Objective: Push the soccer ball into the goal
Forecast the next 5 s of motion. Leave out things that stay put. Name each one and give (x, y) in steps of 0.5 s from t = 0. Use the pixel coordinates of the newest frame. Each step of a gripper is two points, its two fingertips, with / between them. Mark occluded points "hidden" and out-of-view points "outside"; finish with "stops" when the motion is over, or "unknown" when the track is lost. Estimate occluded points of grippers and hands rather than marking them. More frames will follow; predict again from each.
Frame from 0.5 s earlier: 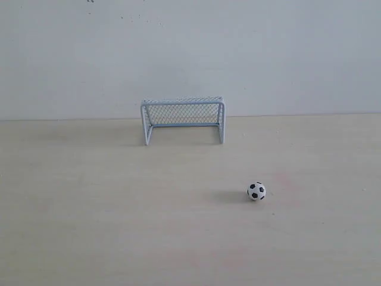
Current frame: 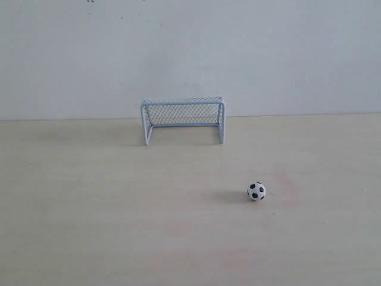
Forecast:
black and white soccer ball: (257, 191) (257, 191) (257, 191) (257, 191) (257, 191) (257, 191) (257, 191) (257, 191) (247, 185) (198, 155) (156, 145)
robot's right gripper: outside outside (357, 4)/(357, 4) outside (360, 143)/(360, 143) (319, 173)/(319, 173) (291, 202)/(291, 201) (286, 193)/(286, 193) (274, 202)/(274, 202) (274, 212)/(274, 212) (228, 134)/(228, 134)

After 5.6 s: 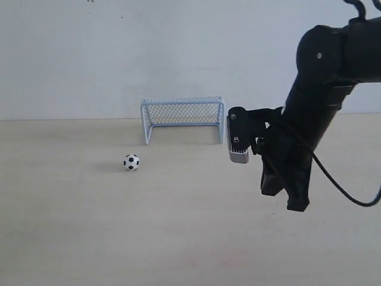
black and white soccer ball: (132, 162) (109, 178) (85, 202) (59, 230) (33, 260) hidden hidden hidden hidden hidden hidden
robot's right gripper: (267, 192)/(267, 192) (250, 224)/(250, 224) (250, 225)/(250, 225) (245, 218)/(245, 218) (238, 162)/(238, 162) (278, 147)/(279, 147) outside outside outside outside outside

